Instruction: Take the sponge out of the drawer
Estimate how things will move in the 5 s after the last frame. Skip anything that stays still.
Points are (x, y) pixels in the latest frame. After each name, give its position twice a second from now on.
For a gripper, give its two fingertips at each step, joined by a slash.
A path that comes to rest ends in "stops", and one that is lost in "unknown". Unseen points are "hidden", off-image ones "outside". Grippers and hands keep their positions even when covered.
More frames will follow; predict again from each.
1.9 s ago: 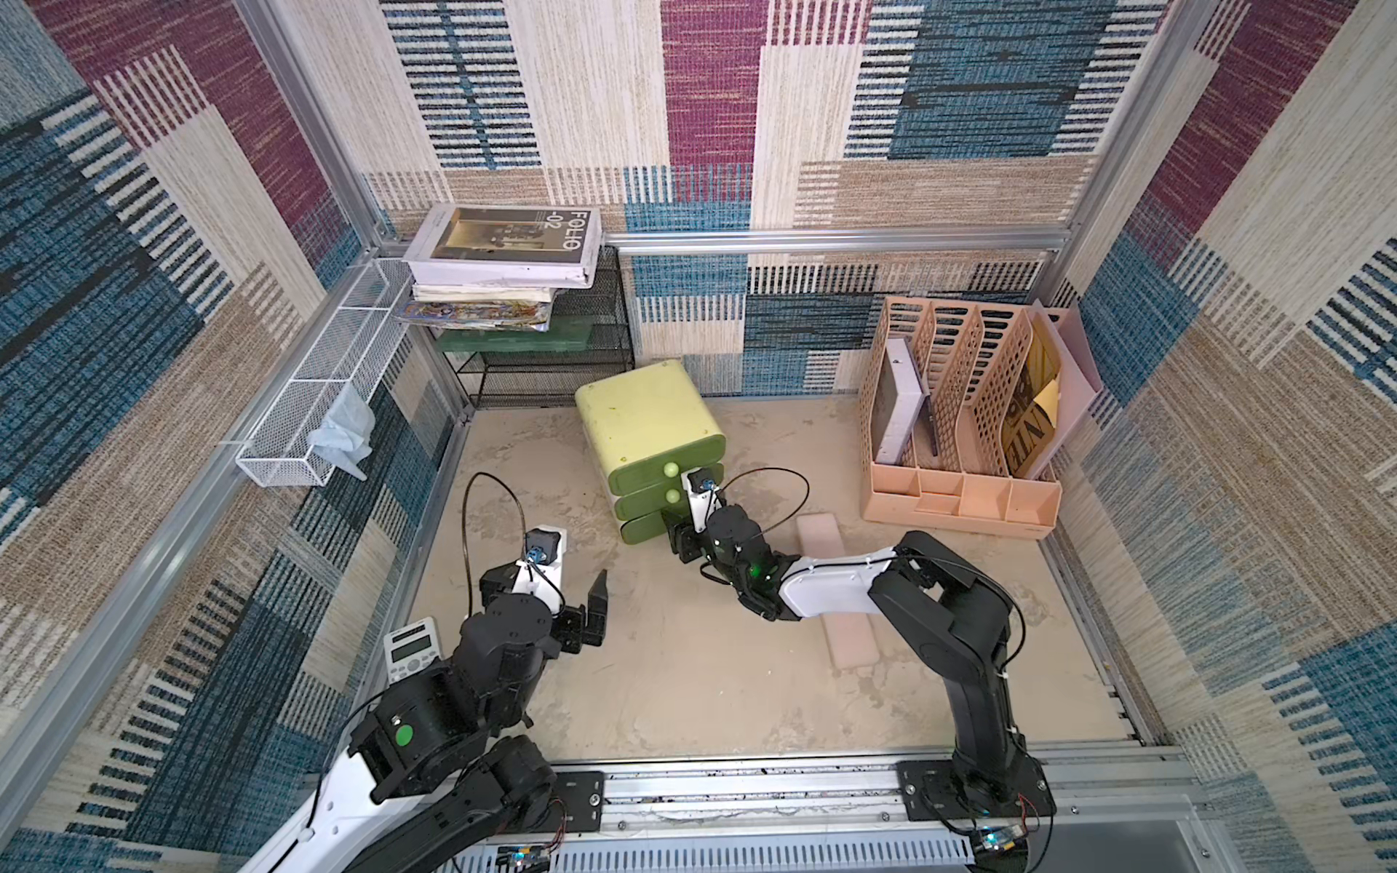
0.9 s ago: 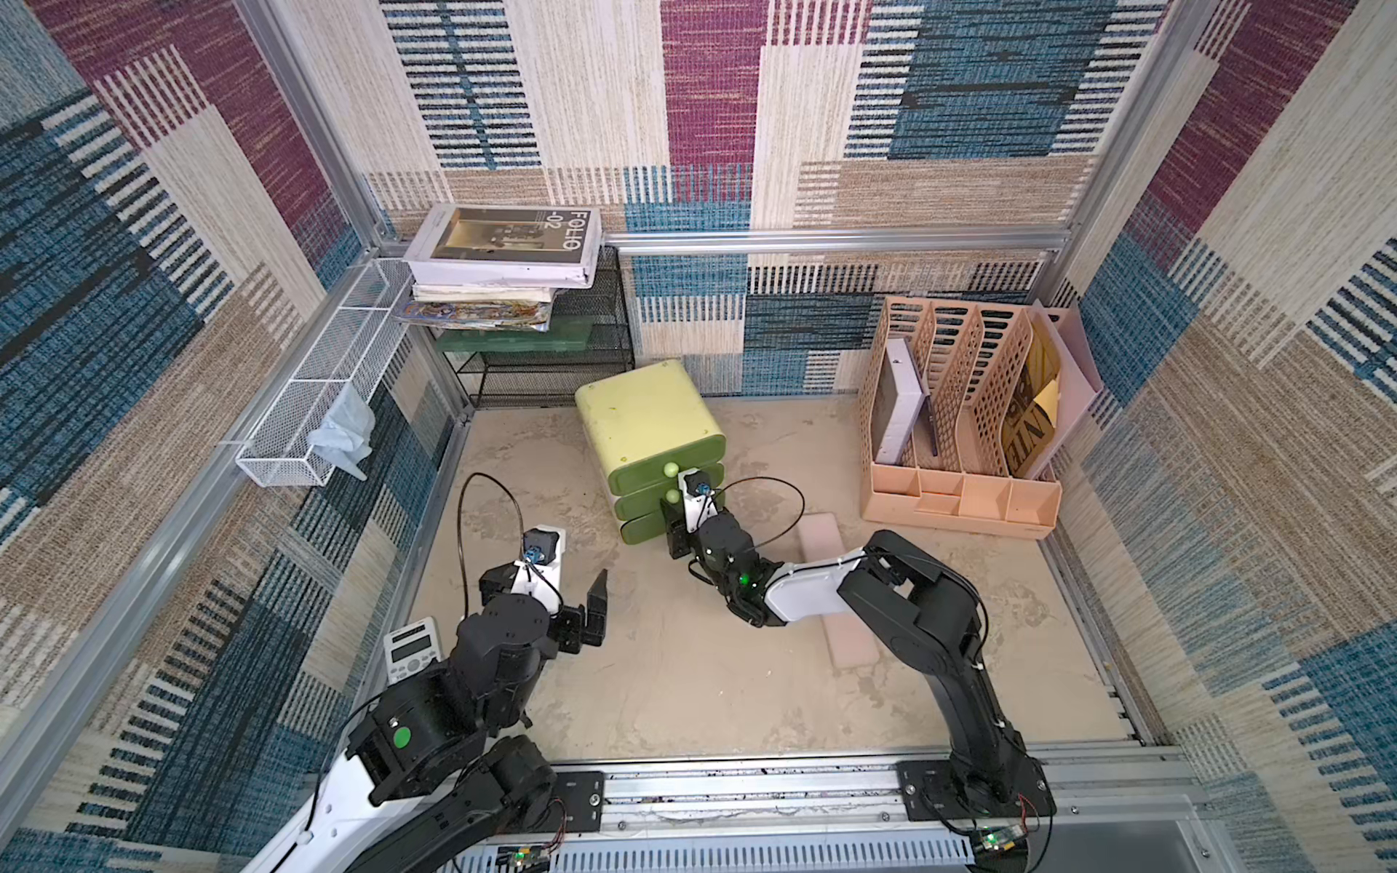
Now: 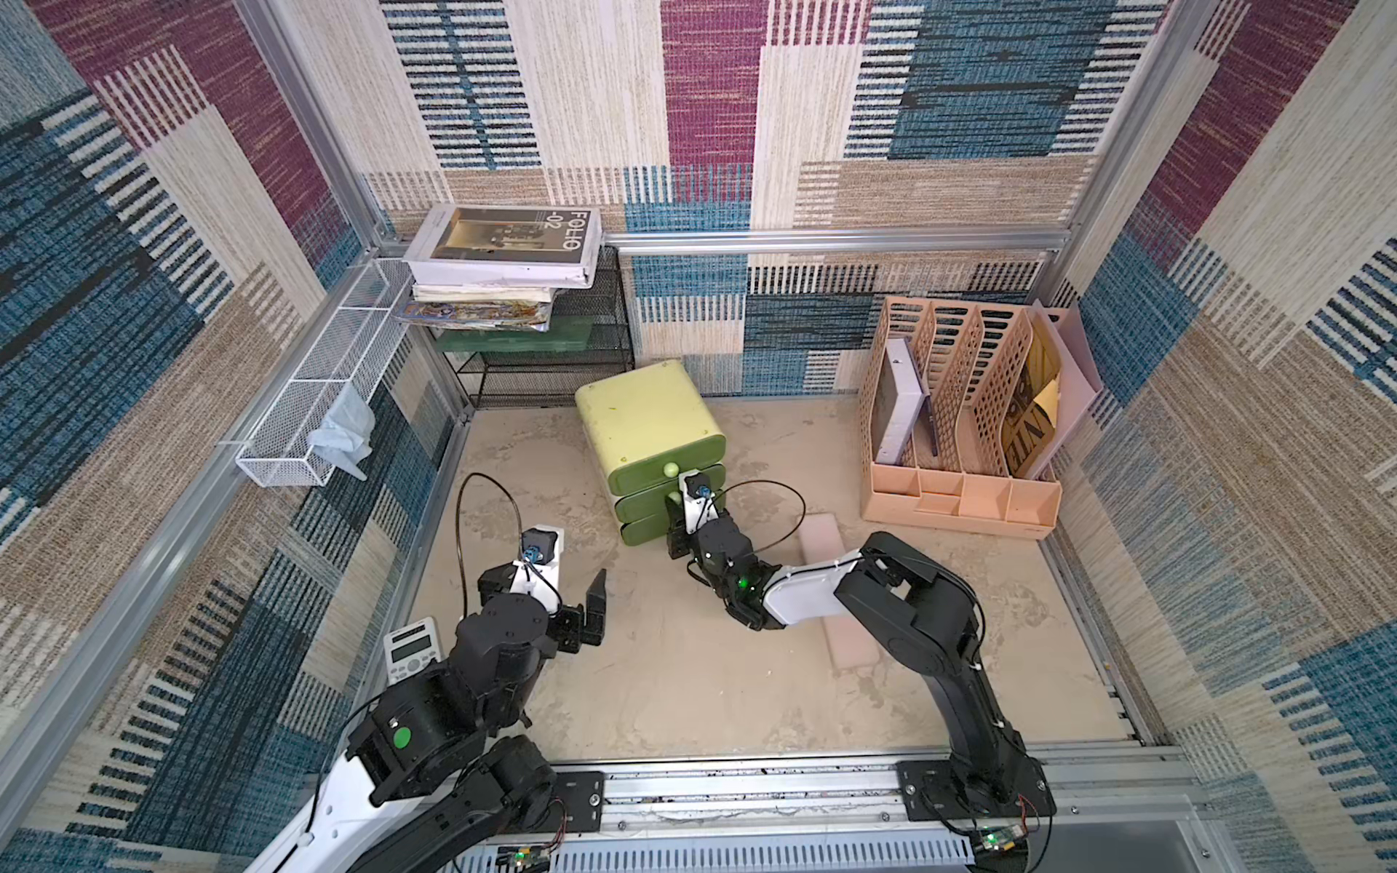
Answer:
green drawer: (659, 474) (665, 486) (668, 491) (670, 495) (679, 514) stops
yellow sponge: hidden (688, 480) (691, 484) (694, 489) (704, 510) stops
yellow sponge: hidden (644, 493) (646, 499) (648, 504) (657, 524) stops
robot's left gripper: (530, 559)/(603, 574) (530, 559)/(603, 574) (530, 559)/(603, 574) (531, 560)/(604, 574) (531, 560)/(603, 574) (531, 559)/(604, 573) (531, 559)/(604, 573) (533, 560)/(605, 574) (533, 559)/(605, 574) (581, 546)/(647, 562) (654, 535)/(712, 536)
robot's right gripper: (668, 499)/(681, 495) (676, 511)/(689, 507) (673, 508)/(686, 503) (681, 525)/(695, 520) (691, 556)/(705, 551) (695, 564)/(710, 558) (684, 570)/(718, 555) (698, 569)/(737, 552) (733, 512)/(778, 498) (775, 491)/(830, 473) (793, 522)/(844, 504)

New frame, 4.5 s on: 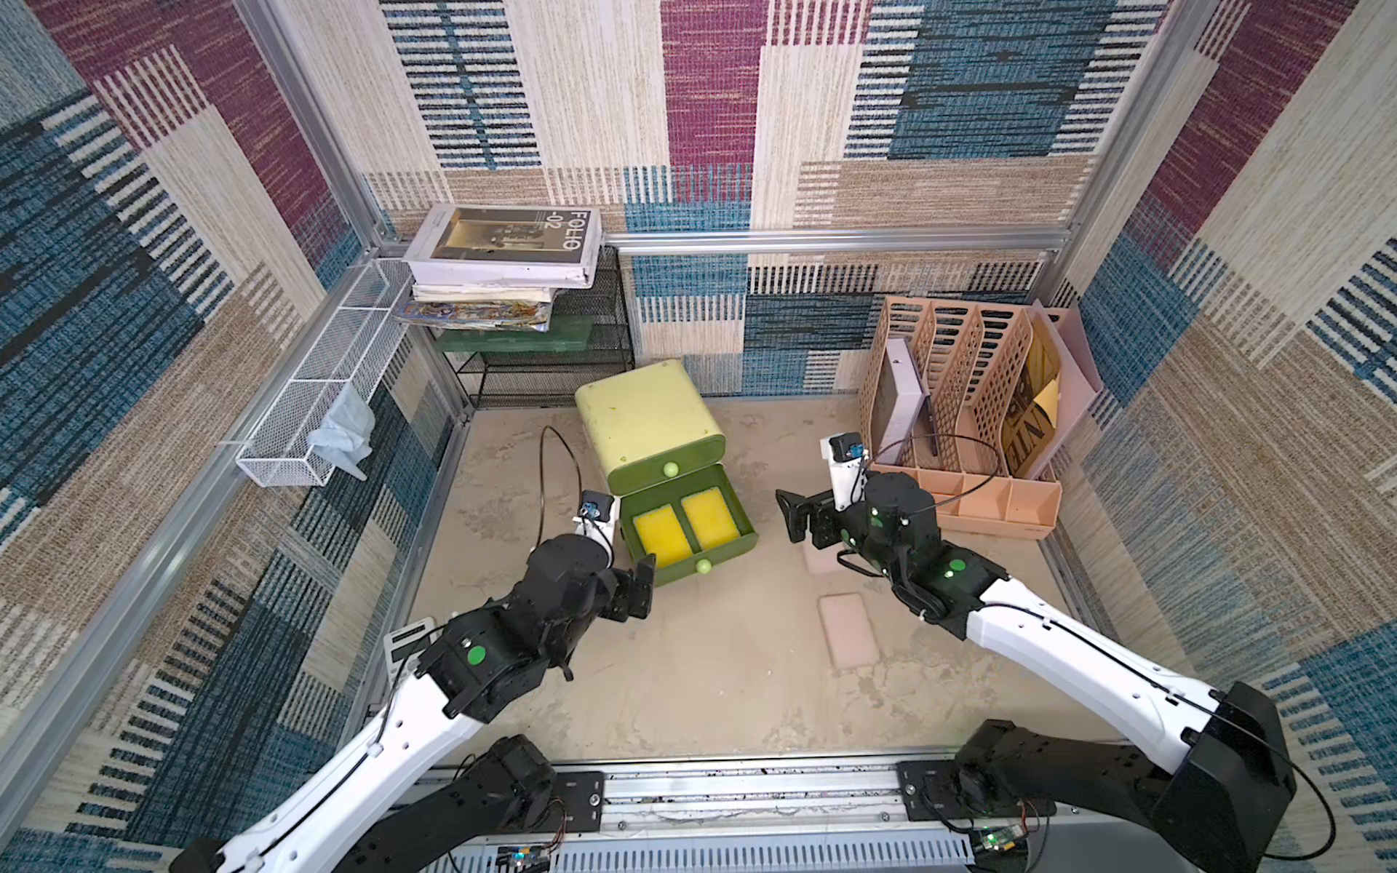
robot's left gripper: (587, 544)/(652, 559) (657, 536)/(714, 536) (688, 536)/(729, 526) (694, 537)/(726, 526) (692, 533)/(719, 524) stops
robot's right gripper: (778, 493)/(832, 474) (794, 523)/(845, 505) (804, 524)/(855, 508) stops

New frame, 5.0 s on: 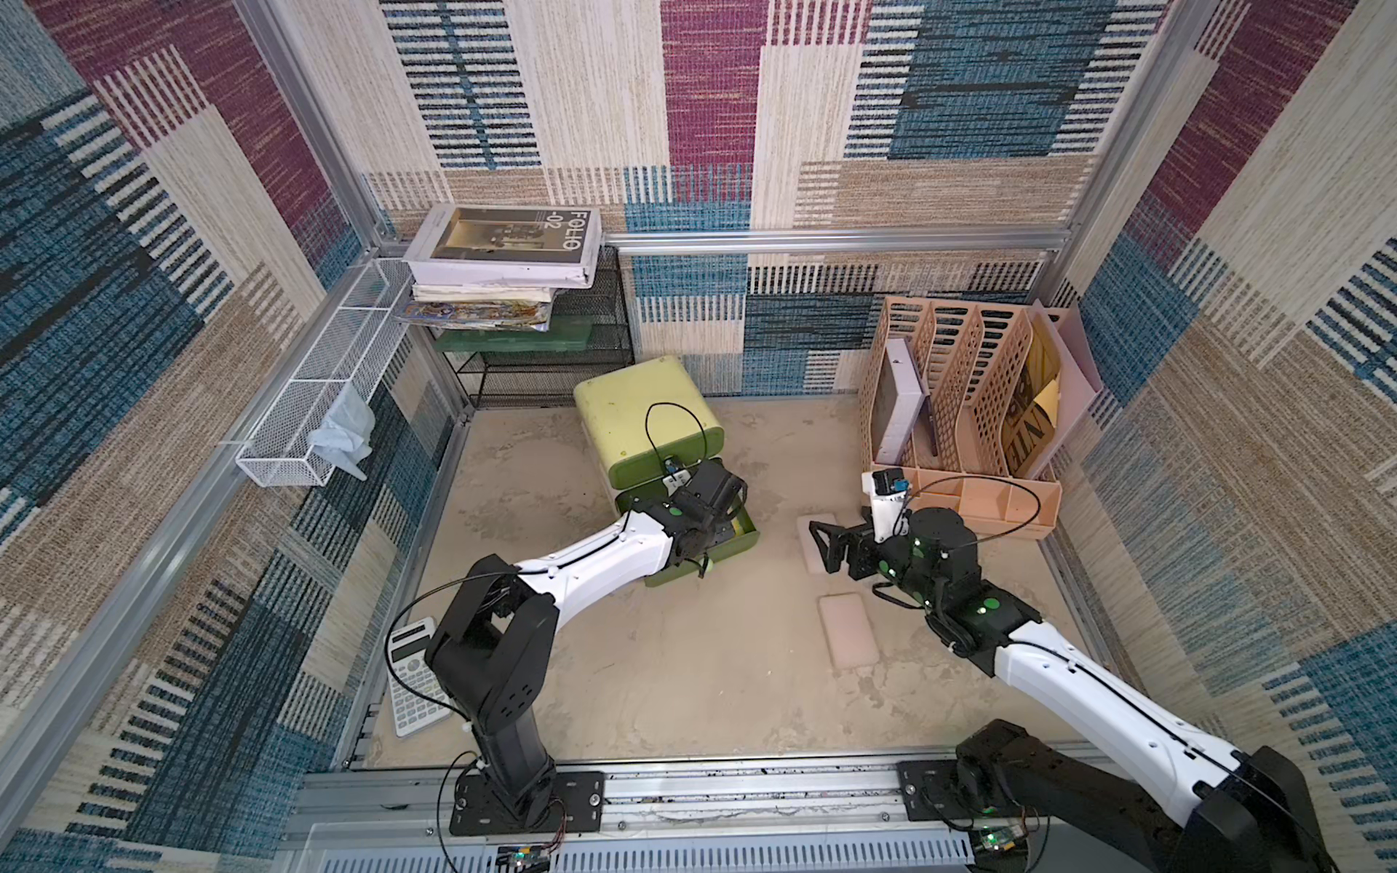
yellow sponge: hidden (716, 513) (716, 511) (725, 500) (770, 527) (795, 558) (789, 578) (781, 589) stops
robot's left gripper: (699, 527)/(709, 523) (700, 520)/(702, 519) (697, 512)/(699, 511) (707, 503)/(708, 502) (762, 515)/(764, 514) (781, 555)/(783, 554) (773, 578)/(775, 578) (767, 584)/(779, 581) (763, 566)/(790, 560) (688, 540)/(739, 530) (601, 532)/(668, 529)
robot's right gripper: (812, 524)/(861, 511) (812, 523)/(861, 510) (812, 522)/(862, 509) (815, 523)/(864, 511) (832, 516)/(882, 511) (839, 515)/(889, 515) (838, 516)/(887, 515) (838, 516)/(887, 515) (838, 516)/(887, 513) (810, 545)/(851, 536) (790, 575)/(818, 568)

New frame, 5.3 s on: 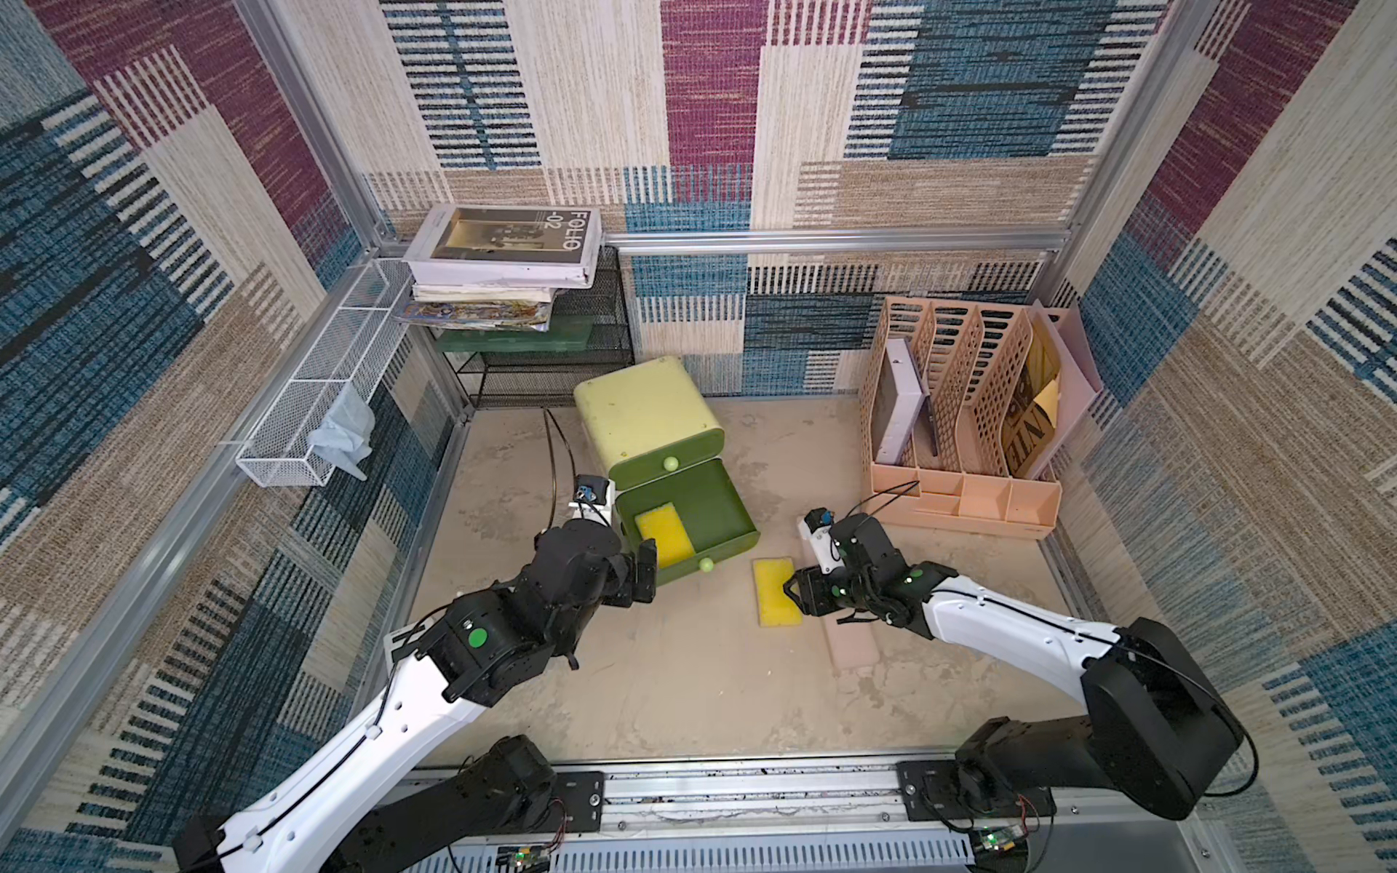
yellow sponge: (777, 591) (777, 591) (773, 591) (767, 575) (762, 552) stops
robot's left gripper: (581, 535)/(651, 545) (554, 554)/(625, 563) stops
robot's right gripper: (784, 589)/(808, 583) (781, 594)/(800, 589) (785, 595)/(794, 593) (786, 569)/(788, 568) (776, 550)/(778, 550) (780, 552)/(782, 551) (777, 553)/(786, 552) (775, 531)/(794, 530) (734, 506)/(766, 494) (670, 527)/(701, 508) (664, 534)/(690, 519)

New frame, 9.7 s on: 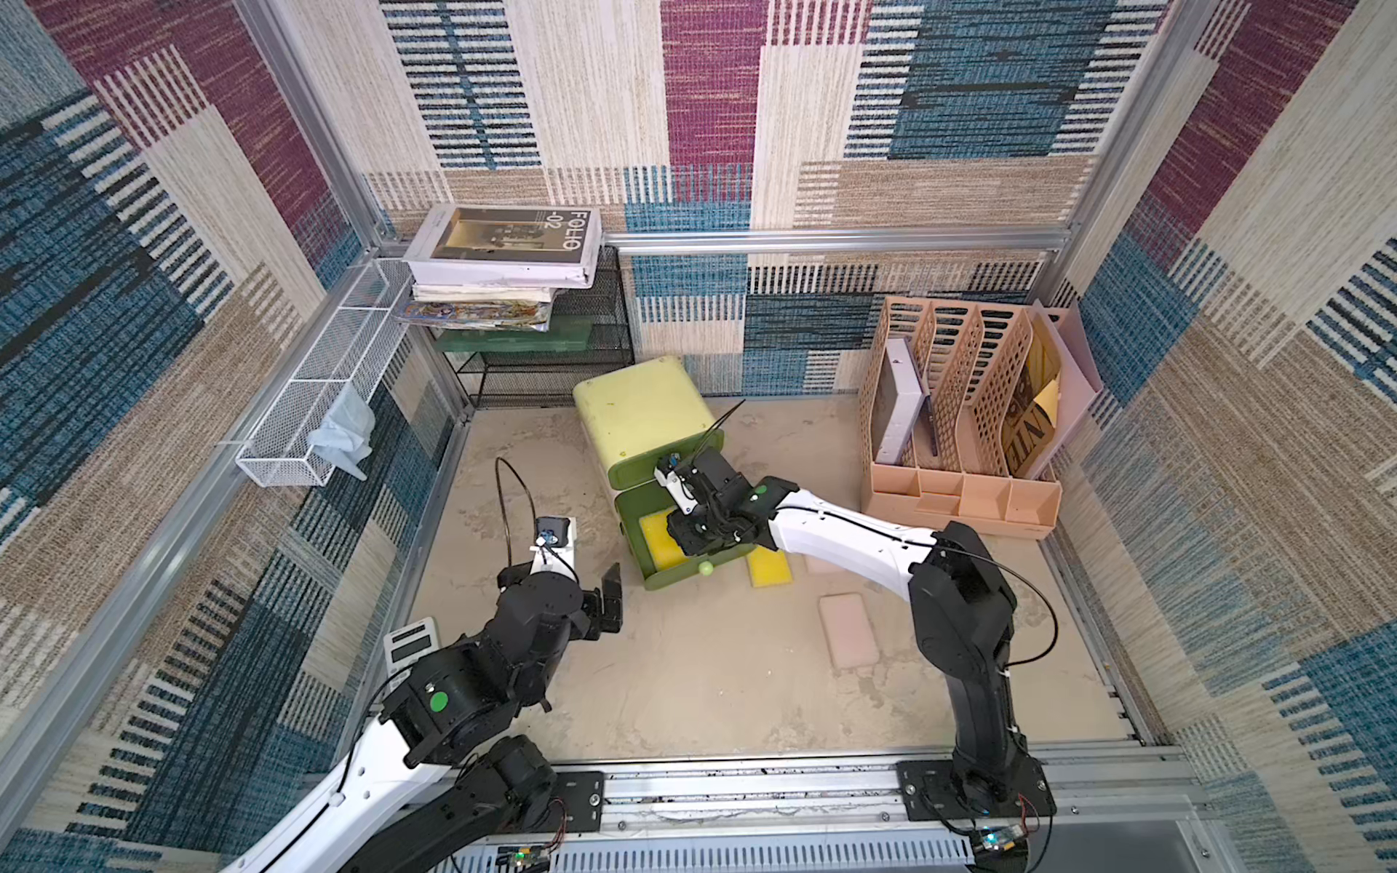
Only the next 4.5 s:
yellow sponge: (666, 539) (665, 539) (664, 539) (664, 539) (662, 538) (661, 536) (663, 530) (668, 521) (699, 534) (747, 561)
robot's right gripper: (668, 532)/(684, 522) (661, 534)/(676, 523) (661, 532)/(679, 518) (663, 532)/(683, 518) (661, 533)/(676, 522) (668, 526)/(669, 525) (670, 516)/(672, 515) (675, 502)/(677, 501) (699, 507)/(700, 505) (757, 541)/(759, 540)

